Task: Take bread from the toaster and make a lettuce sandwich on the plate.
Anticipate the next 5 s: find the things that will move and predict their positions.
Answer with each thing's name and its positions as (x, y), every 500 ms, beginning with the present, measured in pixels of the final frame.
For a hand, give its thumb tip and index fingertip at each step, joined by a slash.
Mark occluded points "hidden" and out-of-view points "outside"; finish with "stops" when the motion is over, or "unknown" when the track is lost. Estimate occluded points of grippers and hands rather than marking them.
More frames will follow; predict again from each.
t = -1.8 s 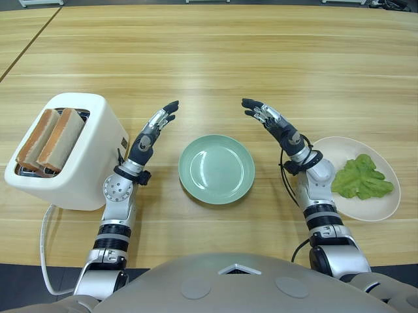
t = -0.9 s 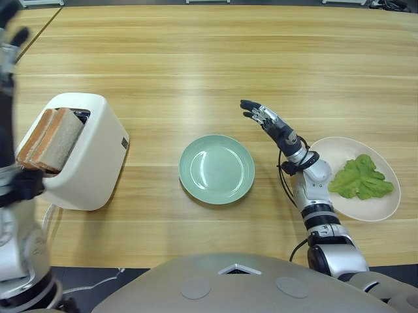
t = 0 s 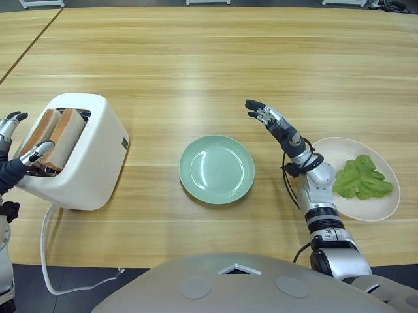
slice of white bread: (41, 140) (41, 140) (40, 139) (39, 138) (32, 113) (23, 82) (83, 80) (196, 119) (217, 149) (216, 161) (215, 166)
cream plate: (353, 179) (353, 179) (353, 179) (353, 179) (353, 179) (353, 179) (353, 179) (353, 179) (353, 179) (353, 179) (358, 185)
left robot hand: (53, 143)/(27, 115) (47, 138)/(19, 110) (46, 143)/(24, 121) (45, 147)/(29, 131) outside outside outside (194, 120)/(194, 105) (222, 160)/(221, 139) (225, 177)/(218, 138) (216, 172)/(205, 126)
right robot hand: (248, 113)/(246, 101) (251, 113)/(249, 100) (253, 113)/(251, 100) (254, 112)/(252, 100) (254, 112)/(252, 100) (253, 113)/(251, 101) (251, 109)/(248, 98) (272, 120)/(256, 96) (315, 149)/(295, 113) (338, 170)/(336, 142) (353, 183)/(347, 161)

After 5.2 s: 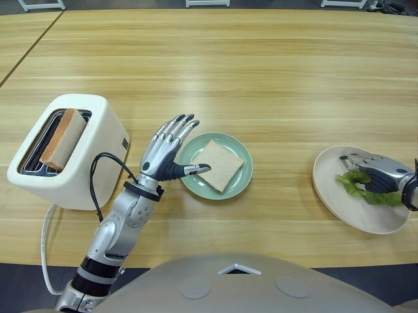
slice of white bread: (62, 140) (62, 140) (62, 140) (62, 140) hidden (62, 140) (62, 138) (77, 134) (147, 121) (206, 115) (218, 142)
green lettuce leaf: (369, 186) (304, 163) (256, 156) (220, 160) (221, 160) (221, 160) (221, 160) (221, 160) (221, 160) (221, 160) (221, 163)
left robot hand: (210, 168)/(199, 122) (203, 161)/(191, 118) (194, 156)/(185, 114) (184, 153)/(180, 112) (158, 140)/(133, 74) (113, 147)/(76, 97) (80, 150)/(51, 126) (80, 139)/(65, 127) (149, 125)/(141, 110) (207, 120)/(205, 103) (225, 152)/(222, 130)
right robot hand: (357, 185)/(347, 167) (297, 162)/(291, 147) (252, 158)/(244, 145) (216, 168)/(204, 155) (232, 158)/(207, 125) (240, 162)/(211, 121) (242, 168)/(213, 126) (244, 167)/(218, 125) (252, 152)/(231, 110) (257, 140)/(242, 99) (256, 142)/(242, 103)

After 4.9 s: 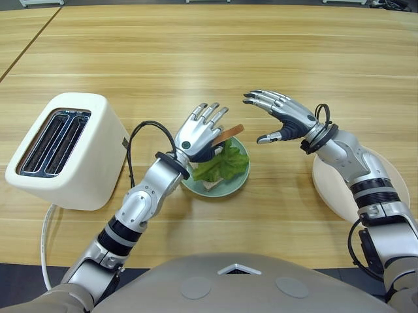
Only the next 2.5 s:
slice of white bread: (211, 164) (213, 164) (213, 164) (206, 147) (205, 131) (206, 117)
slice of white bread: (218, 139) (218, 153) (217, 154) (209, 139) (206, 123) (207, 108)
green lettuce leaf: (221, 162) (223, 167) (223, 167) (215, 152) (211, 134) (210, 118)
green plate: (213, 163) (216, 164) (216, 164) (208, 149) (205, 132) (206, 117)
left robot hand: (223, 145)/(221, 128) (233, 181)/(225, 137) (211, 183)/(204, 132) (203, 188)/(203, 166) (205, 185)/(205, 165) (212, 177)/(208, 145)
right robot hand: (257, 141)/(243, 101) (252, 148)/(236, 110) (274, 172)/(242, 129) (241, 182)/(227, 164) (225, 179)/(218, 161) (223, 170)/(214, 139)

